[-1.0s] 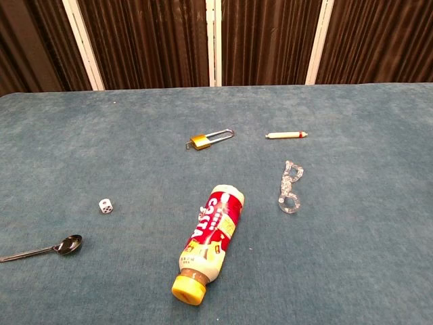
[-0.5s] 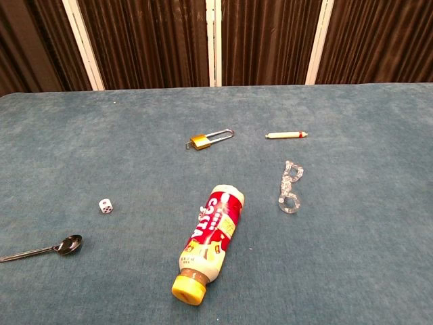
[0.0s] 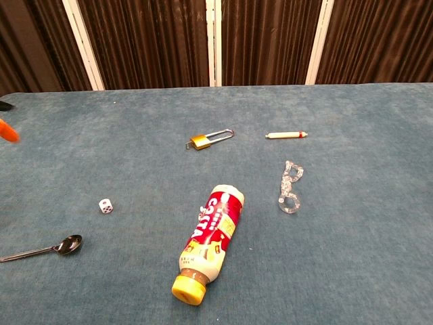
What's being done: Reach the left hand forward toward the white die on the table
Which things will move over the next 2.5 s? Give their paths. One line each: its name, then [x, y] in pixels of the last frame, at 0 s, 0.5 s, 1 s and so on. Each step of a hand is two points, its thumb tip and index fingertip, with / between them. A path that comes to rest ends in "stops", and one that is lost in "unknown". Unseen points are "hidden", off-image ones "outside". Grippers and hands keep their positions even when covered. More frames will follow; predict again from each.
white die: [106, 206] [106, 206] [106, 206] [106, 206] [111, 204] [147, 187]
left robot hand: [0, 177]/[18, 139] [54, 201]/[93, 169] [91, 211]/[125, 187] [101, 212]/[116, 201] [102, 203]/[115, 188] [110, 146]/[139, 108]

